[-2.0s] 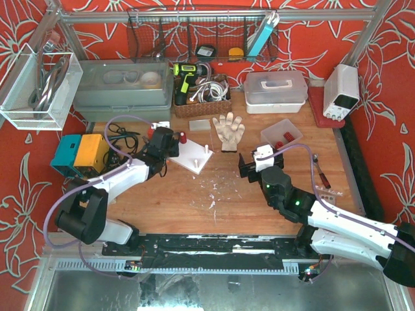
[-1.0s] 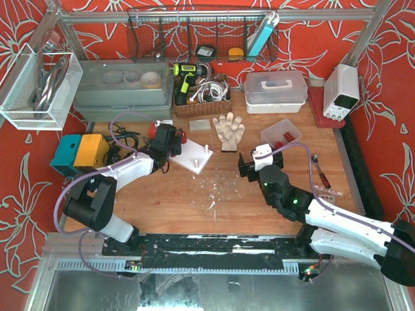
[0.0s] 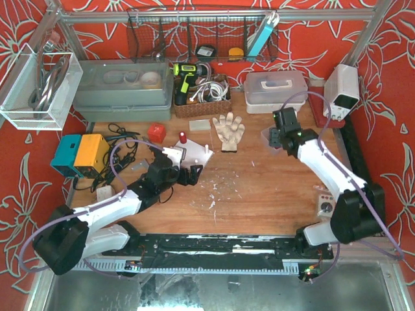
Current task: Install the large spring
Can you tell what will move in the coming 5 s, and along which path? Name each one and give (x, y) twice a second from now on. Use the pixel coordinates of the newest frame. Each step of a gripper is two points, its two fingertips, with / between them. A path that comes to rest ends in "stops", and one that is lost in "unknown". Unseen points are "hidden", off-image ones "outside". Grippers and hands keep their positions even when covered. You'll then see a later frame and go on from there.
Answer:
red coil spring: (278, 146) (278, 146) (278, 146) (278, 146) (278, 145) (278, 144) (278, 143) (278, 143) hidden (240, 151) (221, 156)
robot's left gripper: (181, 160)/(202, 166) (189, 161)/(208, 169) (189, 160)/(208, 168) (189, 159)/(208, 167) (188, 158)/(207, 166) (188, 158)/(207, 167) (188, 158)/(207, 167) (188, 158)/(207, 166) (183, 159)/(203, 167) (195, 163)/(206, 175) (200, 156)/(212, 175)
robot's right gripper: (275, 136)/(293, 136) (275, 143)/(287, 141) (273, 145)/(284, 143) (272, 146)/(283, 145) (274, 145)/(281, 144) (274, 143)/(280, 142) (273, 144)/(281, 143) (275, 143)/(281, 141) (268, 131)/(275, 128) (236, 154)/(243, 151) (219, 156)/(224, 154)

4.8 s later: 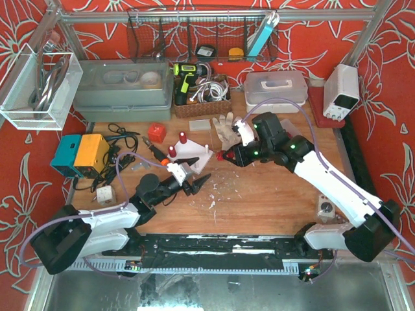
red coil spring: (224, 155) (215, 158) (210, 165) (209, 169) (208, 170) (207, 169) (209, 167) (212, 164) (202, 149) (196, 146) hidden
robot's left gripper: (199, 158)/(210, 175) (204, 153)/(214, 171) (208, 159)/(214, 172) (209, 165)/(213, 173) (208, 166)/(211, 174) (207, 165)/(210, 173) (209, 164)/(213, 172) (210, 164)/(214, 171) (200, 147)/(206, 152) (190, 148)/(195, 153) (189, 154)/(193, 159)
robot's right gripper: (223, 157)/(229, 154) (215, 160)/(219, 157) (209, 166)/(214, 162) (209, 169)/(214, 165) (208, 169)/(213, 166) (216, 161)/(225, 155) (214, 157)/(222, 152) (218, 169)/(225, 164) (242, 151)/(261, 145) (251, 149)/(277, 144) (252, 149)/(278, 144)

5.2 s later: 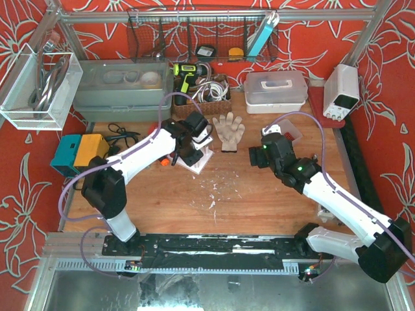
robot's left gripper: (189, 154)/(194, 160) (190, 156)/(194, 161) (191, 158)/(196, 163) (190, 156)/(198, 166) (191, 134)/(210, 150) (177, 147)/(197, 154) (180, 154)/(198, 158) (178, 154)/(196, 157) stops
robot's right gripper: (253, 148)/(279, 144) (254, 148)/(280, 143) (254, 148)/(280, 144) (254, 148)/(280, 143) (260, 146)/(286, 144) (270, 140)/(287, 139) (278, 134)/(287, 130) (284, 136)/(291, 132) (285, 141)/(293, 137) stops

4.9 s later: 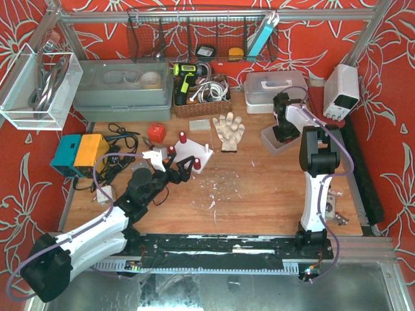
red coil spring: (288, 138) (288, 138) (288, 138) hidden hidden (231, 150) (219, 157) (212, 159) (210, 161) (209, 159) (208, 147)
robot's left gripper: (175, 153)/(193, 157) (175, 153)/(193, 157) (175, 153)/(193, 157) (173, 154)/(192, 157) (177, 156)/(193, 159) (193, 147)/(204, 150) (203, 147)/(213, 150) (207, 156)/(217, 160) (213, 160)/(217, 161) (211, 158)/(216, 160) (202, 141)/(209, 143)
robot's right gripper: (284, 142)/(292, 140) (283, 142)/(292, 139) (284, 141)/(291, 139) (282, 131)/(289, 129) (256, 129)/(263, 126) (230, 151)/(236, 145) (215, 164)/(219, 157) (213, 166)/(217, 159) (212, 166)/(217, 159) (211, 165)/(221, 151) (242, 151)/(266, 142)

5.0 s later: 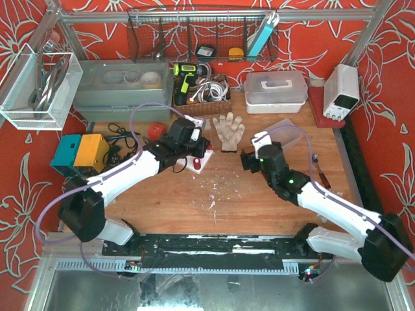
robot's left gripper: (202, 141)/(208, 142) (203, 135)/(209, 137) (203, 139)/(209, 141) (203, 141)/(209, 143) (195, 135)/(211, 139) (164, 137)/(188, 143) (136, 155)/(161, 157) (142, 152)/(166, 156) (139, 149)/(163, 151) (140, 149)/(163, 151) unknown
robot's right gripper: (242, 151)/(267, 143) (254, 150)/(279, 146) (254, 150)/(280, 146) (254, 149)/(280, 145) (255, 149)/(281, 145) (276, 144)/(304, 146) (301, 152)/(327, 157) (289, 153)/(313, 155) (287, 150)/(311, 151) (287, 150)/(311, 151) unknown

